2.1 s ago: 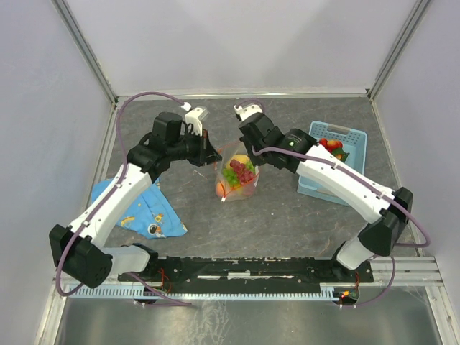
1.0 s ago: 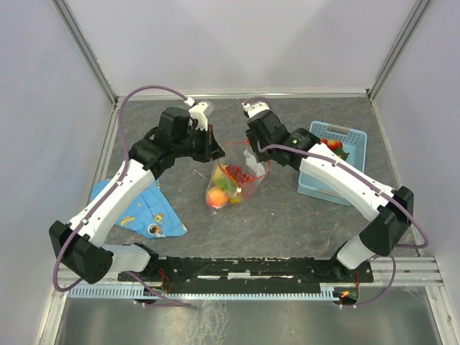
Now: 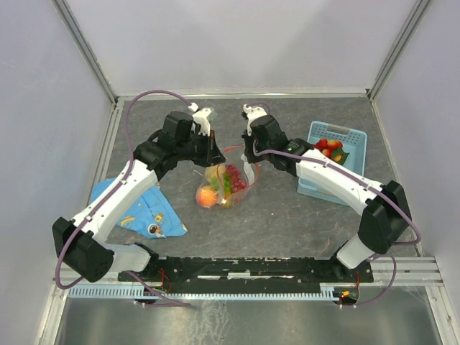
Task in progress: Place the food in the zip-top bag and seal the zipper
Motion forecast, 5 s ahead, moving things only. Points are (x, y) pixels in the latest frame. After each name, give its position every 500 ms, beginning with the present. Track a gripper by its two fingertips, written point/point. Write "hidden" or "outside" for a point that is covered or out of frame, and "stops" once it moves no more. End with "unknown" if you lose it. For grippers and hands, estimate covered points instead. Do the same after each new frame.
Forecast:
red fruit bunch with leaves: (330, 150) (330, 150) (324, 159) (325, 160) (324, 160) (317, 162) (316, 160) (316, 158) (308, 160) (295, 165) (291, 167)
light blue basket: (333, 163) (333, 163) (333, 163) (333, 163) (330, 163) (318, 165) (316, 163) (314, 162) (313, 162) (311, 162) (308, 162)
robot's right gripper: (246, 152)/(246, 152) (243, 151)/(247, 149) (275, 144)/(288, 141) (310, 147)/(324, 150) (293, 163)/(305, 169) (274, 150)/(285, 155) (276, 141)/(290, 145) (314, 141)/(332, 148) (314, 151)/(331, 159) (288, 157)/(304, 163) (294, 154)/(312, 160)

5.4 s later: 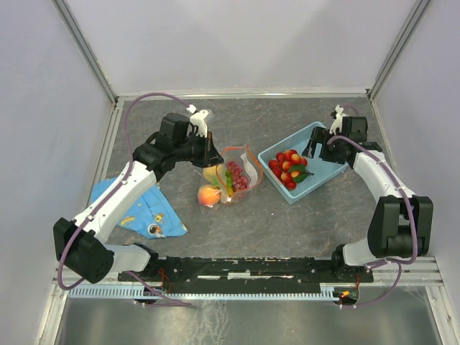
red fruit bunch with leaves: (289, 168) (288, 168) (288, 168) (286, 167) (286, 165) (294, 159) (298, 155) (298, 158) (288, 153) (265, 154) (246, 158)
robot's right gripper: (304, 154)/(323, 158) (308, 169)/(323, 159) (303, 180)/(311, 166) (301, 182)/(307, 169) (304, 171)/(304, 171) (311, 169)/(311, 169) (316, 158)/(316, 158) (311, 164)/(311, 164) (308, 156)/(308, 156) (282, 157)/(282, 157) (265, 160)/(265, 160)

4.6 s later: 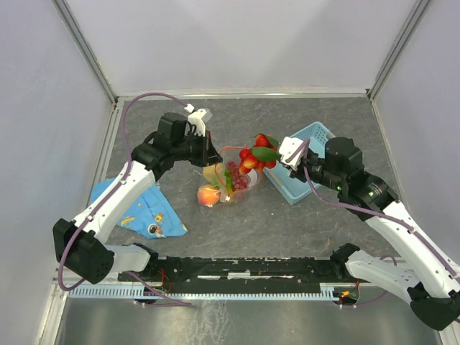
clear zip-top bag: (231, 178) (231, 178) (229, 178) (222, 180) (218, 179) (216, 177) (215, 175) (216, 174) (217, 174) (220, 174) (223, 173)
red fruit bunch with leaves: (259, 155) (242, 159) (240, 171) (231, 178) (224, 182) (221, 181) (221, 179) (223, 179) (225, 179) stops
orange peach: (209, 195) (209, 195) (208, 195) (202, 189) (197, 180) (195, 173) (193, 171) (193, 171) (194, 172) (199, 175) (206, 179)
robot's right gripper: (278, 158)/(278, 158) (263, 159)/(263, 159) (257, 168)/(257, 168) (248, 179)/(248, 179) (235, 175)/(235, 175) (232, 169)/(232, 169) (234, 167)/(235, 163) (242, 164)/(246, 154) (242, 177)/(251, 168) (246, 171)/(246, 171) (245, 166)/(245, 166)

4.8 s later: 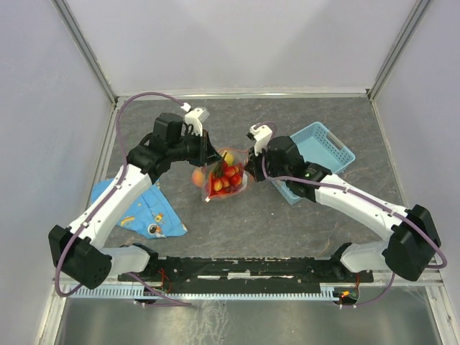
orange peach: (202, 177) (213, 181) (224, 185) (224, 185) (223, 185) (223, 185) hidden hidden hidden hidden hidden
robot's left gripper: (220, 158)/(221, 158) (199, 157)/(213, 158) (193, 183)/(206, 184) (199, 194)/(209, 195) (208, 192)/(213, 193) (207, 179)/(207, 179) (207, 183)/(207, 183) (206, 184)/(206, 184) (205, 185)/(205, 185) (204, 184)/(204, 184) (210, 180)/(210, 180)
robot's right gripper: (245, 167)/(245, 167) (246, 159)/(246, 159) (248, 157)/(248, 157) (247, 155)/(247, 155) (246, 155)/(246, 155) (253, 154)/(253, 154) (244, 155)/(259, 148) (221, 159)/(236, 147) (222, 154)/(238, 143) (236, 160)/(252, 151) (252, 153)/(264, 145)

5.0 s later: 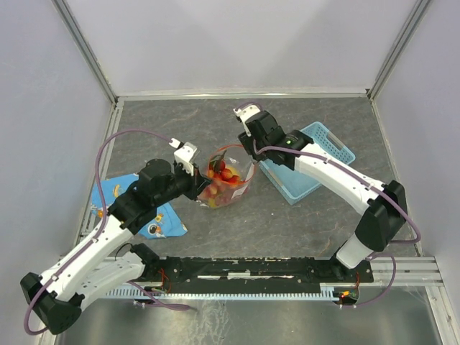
clear zip-top bag: (226, 176) (237, 176) (242, 177) (242, 179) (241, 179) (242, 177) (243, 176) (243, 176) (242, 177) (241, 178) (240, 180)
red fruit bunch with leaves: (223, 173) (233, 171) (237, 172) (237, 175) (236, 177) (236, 176) (236, 174) (236, 174) (236, 176) (233, 178) (231, 179)
red grapes: (229, 194) (240, 195) (244, 196) (244, 197) (243, 196) (243, 195) (243, 193) (243, 193) stops
robot's left gripper: (211, 179)/(211, 179) (222, 170)/(222, 170) (223, 171)/(223, 171) (223, 172)/(223, 172) (219, 168)/(221, 170) (210, 163)/(219, 173) (208, 165)/(218, 176) (217, 160)/(223, 169) (224, 165)/(226, 170) stops
robot's right gripper: (253, 153)/(265, 145) (276, 150)/(289, 142) (253, 161)/(264, 146) (229, 184)/(234, 172) (231, 181)/(231, 181) (232, 176)/(232, 176) (231, 174)/(231, 174) (230, 176)/(230, 176) (230, 176)/(230, 176) (231, 175)/(232, 172) (226, 166)/(229, 153)

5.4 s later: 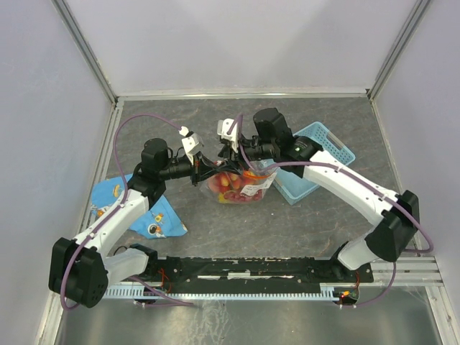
clear zip-top bag: (239, 180) (239, 181) (240, 182) (241, 183) (240, 183) (240, 183) (240, 183) (240, 182) (243, 183) (252, 187) (259, 188)
red fruit bunch with leaves: (231, 180) (231, 180) (231, 180) (232, 180) (231, 181) (231, 181) (231, 181) (232, 179) (234, 178) (242, 179) (249, 182)
red grapes: (240, 196) (240, 196) (240, 196) (241, 197) (241, 197) (241, 197) (241, 197) (240, 195) (240, 197) (247, 201) (256, 203)
robot's left gripper: (223, 169)/(223, 169) (222, 168)/(222, 168) (220, 165)/(223, 170) (222, 165)/(225, 171) (224, 169)/(225, 172) (225, 171)/(225, 171) (225, 170)/(225, 170) (223, 166)/(223, 166) (220, 162)/(220, 162) (213, 157)/(213, 157) (204, 150)/(207, 153)
robot's right gripper: (217, 169)/(218, 157) (218, 164)/(218, 164) (222, 165)/(222, 165) (221, 166)/(221, 166) (220, 168)/(220, 168) (221, 169)/(221, 169) (224, 166)/(224, 166) (233, 163)/(233, 163) (242, 165)/(242, 165) (249, 168)/(249, 168) (255, 174)/(255, 174)

